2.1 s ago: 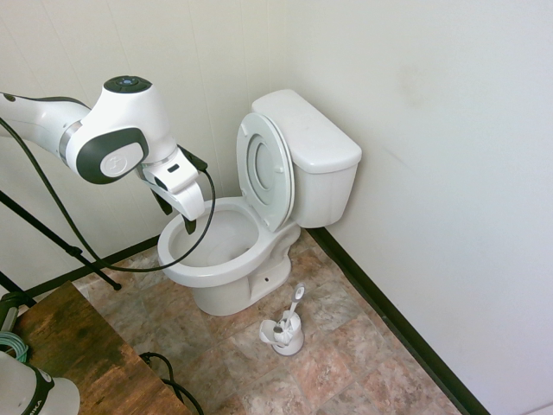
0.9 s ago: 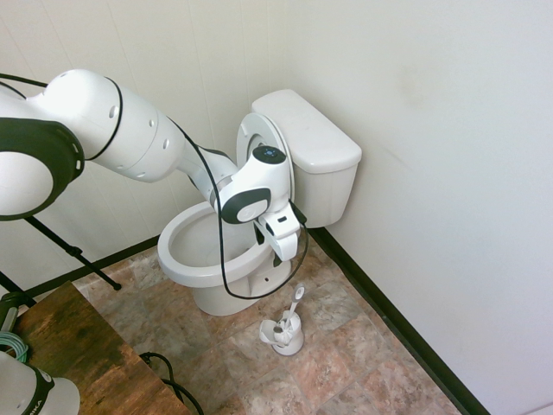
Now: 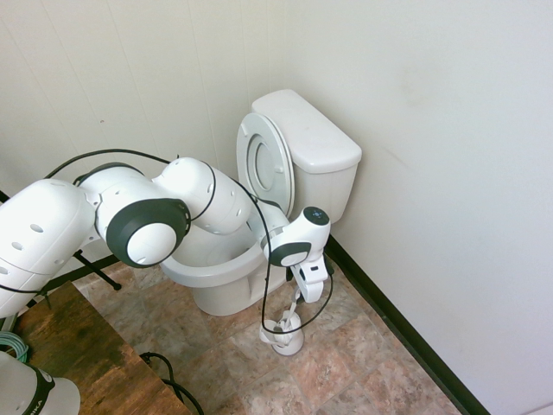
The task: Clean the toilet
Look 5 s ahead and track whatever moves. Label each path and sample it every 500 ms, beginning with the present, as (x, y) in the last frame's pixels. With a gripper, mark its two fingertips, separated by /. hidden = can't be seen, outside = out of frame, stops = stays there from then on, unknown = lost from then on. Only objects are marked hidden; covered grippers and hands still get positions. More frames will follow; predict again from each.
white toilet brush: (289, 316) (289, 316) (289, 316) (289, 316) (290, 316) (286, 318) (282, 320) (277, 318) (272, 310) (258, 288) (227, 240)
robot gripper: (289, 281)/(299, 303) (289, 282)/(300, 304) (293, 283)/(301, 300) (297, 285)/(301, 296) (301, 291)/(304, 295) (291, 298)/(293, 302) (280, 306)/(283, 310) (270, 304)/(273, 308) (261, 292)/(264, 296) (243, 264)/(247, 268) (208, 210)/(212, 214)

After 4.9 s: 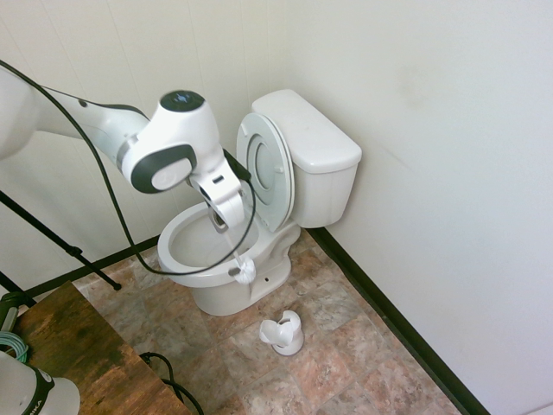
white toilet brush: (235, 250) (204, 211) (205, 205) (214, 210) (219, 216) (215, 216) (200, 215) (197, 227) (211, 237) (220, 228) (211, 210)
robot gripper: (217, 221)/(221, 226) (183, 178)/(186, 182) (182, 171)/(186, 174) (193, 175)/(197, 178) (200, 180)/(203, 183) (196, 180)/(200, 182) (177, 184)/(180, 186) (173, 199)/(177, 202) (187, 216)/(191, 219) (194, 210)/(198, 214) (183, 189)/(187, 192)

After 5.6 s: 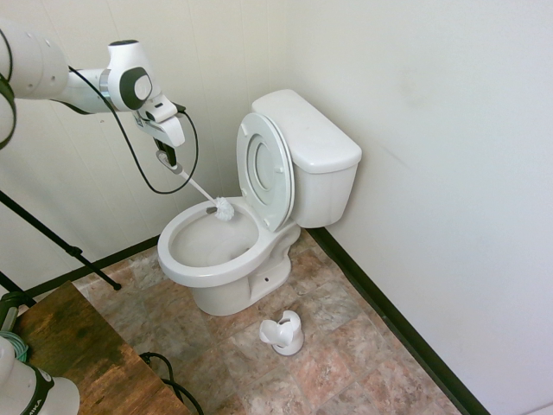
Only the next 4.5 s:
white toilet brush: (200, 189) (220, 211) (241, 256) (246, 288) (261, 303) (272, 310) (277, 310) (280, 312) (283, 314) (285, 316)
robot gripper: (170, 163)/(174, 166) (186, 172)/(191, 175) (208, 219)/(213, 222) (221, 261)/(225, 264) (246, 277)/(250, 281) (261, 283)/(264, 286) (270, 282)/(274, 286) (277, 281)/(281, 290) (284, 281)/(288, 294) (289, 280)/(293, 297)

